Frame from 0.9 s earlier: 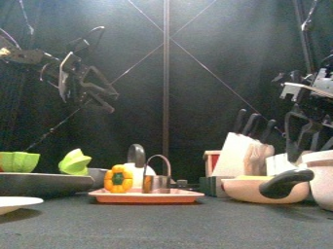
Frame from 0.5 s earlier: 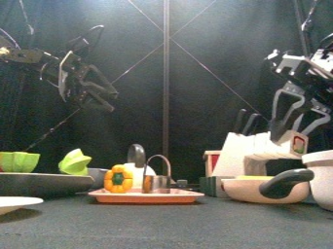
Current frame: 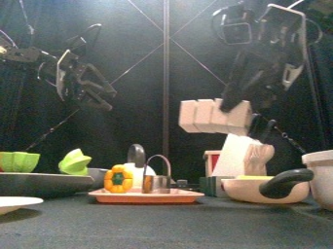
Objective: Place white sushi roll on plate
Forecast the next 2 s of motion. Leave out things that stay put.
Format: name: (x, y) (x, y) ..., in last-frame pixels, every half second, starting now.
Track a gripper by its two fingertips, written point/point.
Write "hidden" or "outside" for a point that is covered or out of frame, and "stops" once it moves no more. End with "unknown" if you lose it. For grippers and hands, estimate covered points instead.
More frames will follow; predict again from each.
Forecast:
white sushi roll: (215, 116) (162, 130) (145, 157) (140, 171) (142, 184)
robot's right gripper: (226, 99)/(232, 115) (179, 115)/(180, 122) (158, 141)/(161, 142) (155, 156)/(157, 157) (155, 158)/(160, 159)

